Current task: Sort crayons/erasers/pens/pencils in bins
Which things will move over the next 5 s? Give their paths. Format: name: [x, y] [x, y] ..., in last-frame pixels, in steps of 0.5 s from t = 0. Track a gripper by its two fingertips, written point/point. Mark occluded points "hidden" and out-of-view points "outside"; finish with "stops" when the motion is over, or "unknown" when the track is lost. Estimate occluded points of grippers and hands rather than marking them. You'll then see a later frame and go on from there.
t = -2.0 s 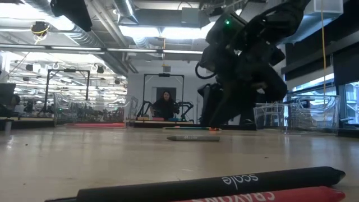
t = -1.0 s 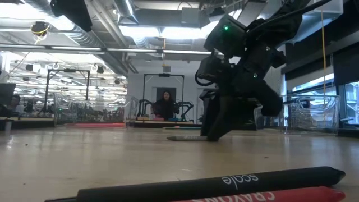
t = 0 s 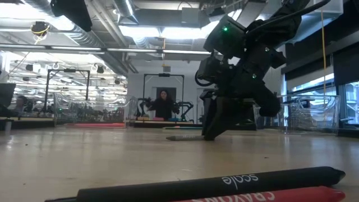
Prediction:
gray crayon: [192, 137] [192, 132] [201, 109] [229, 79] [269, 87] [284, 106] [290, 126] [291, 130] stops
robot's left gripper: [90, 31]/[90, 27] [90, 31]/[90, 27] [90, 31]/[90, 27] [102, 29]/[103, 26] [125, 20]/[127, 17] [133, 20]/[135, 17] [133, 20]/[135, 17] [132, 21]/[134, 18] [133, 25]/[135, 22] [133, 28]/[136, 25] [133, 28]/[136, 25]
robot's right gripper: [211, 145]/[210, 145] [210, 141]/[209, 141] [206, 104]/[206, 104] [233, 72]/[234, 72] [276, 85]/[277, 85] [289, 108]/[291, 108] [290, 110]/[293, 110] [279, 102]/[285, 102] [234, 66]/[234, 67] [211, 85]/[211, 86] [205, 113]/[205, 113]

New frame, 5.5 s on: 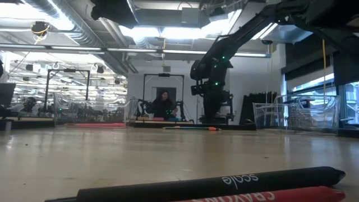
teal pencil with orange eraser: [189, 128] [189, 128] [189, 128] [189, 128] [190, 128] [176, 104] [146, 66] [132, 62] [123, 67] [113, 72] [114, 75]
robot's left gripper: [133, 28]/[136, 25] [133, 28]/[136, 25] [133, 28]/[136, 25] [133, 28]/[136, 25] [133, 28]/[136, 25] [133, 27]/[135, 25] [126, 14]/[128, 10] [123, 11]/[125, 7] stops
robot's right gripper: [209, 121]/[208, 121] [212, 129]/[211, 128] [214, 130]/[213, 129] [213, 130]/[213, 130] [213, 128]/[213, 128] [197, 107]/[197, 107] [160, 74]/[161, 74] [131, 60]/[131, 61] [125, 82]/[125, 82] [126, 84]/[126, 84] [128, 89]/[128, 89]

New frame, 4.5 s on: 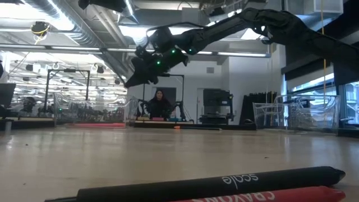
teal pencil with orange eraser: [113, 72] [114, 75] [114, 76] [103, 113] [100, 123] [100, 123] [100, 123] [100, 123] hidden hidden hidden
robot's left gripper: [123, 11]/[125, 7] [123, 11]/[125, 7] [123, 11]/[125, 7] [123, 11]/[125, 7] [123, 11]/[125, 7] [122, 13]/[124, 10] [117, 11]/[117, 6] outside outside outside [109, 91]/[97, 77]
robot's right gripper: [126, 84]/[126, 84] [128, 89]/[128, 89] [128, 89]/[129, 90] [128, 89]/[130, 89] [145, 65]/[147, 67] [183, 40]/[183, 42] outside/[203, 5] outside outside outside outside

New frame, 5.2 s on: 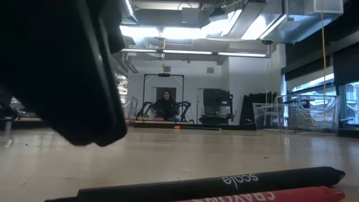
black pen: [199, 188] [200, 188] [201, 188] [209, 186] [210, 182] [192, 173] [191, 173] [188, 174] stops
robot's left gripper: [118, 133]/[107, 129] [127, 192]/outside [125, 191]/outside [132, 191]/outside [102, 188]/[95, 201] [98, 194]/[97, 195] [97, 172]/[97, 173] [110, 145]/[110, 145] [81, 157]/[80, 157] [79, 157]/[79, 157] [85, 157]/[77, 158]

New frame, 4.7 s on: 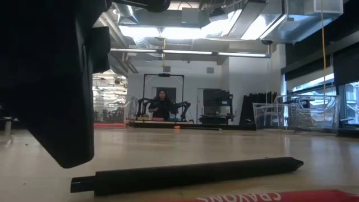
black pen: [188, 174] [188, 174] [189, 174] [190, 173] [190, 173] [193, 171] [196, 170] [193, 169] [177, 146] [154, 67] [143, 0]
robot's left gripper: [84, 157]/[83, 157] [83, 158]/[76, 160] [96, 166]/[93, 168] [100, 163]/[98, 164] [92, 180]/[88, 186] [87, 184]/[82, 192] [85, 187]/[84, 188] [72, 194]/[72, 194] [84, 164]/[84, 164] [67, 36]/[67, 36] outside

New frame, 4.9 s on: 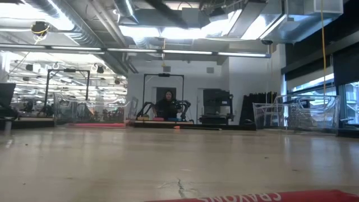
robot's right gripper: outside outside outside outside outside outside outside outside/[346, 55] outside outside outside

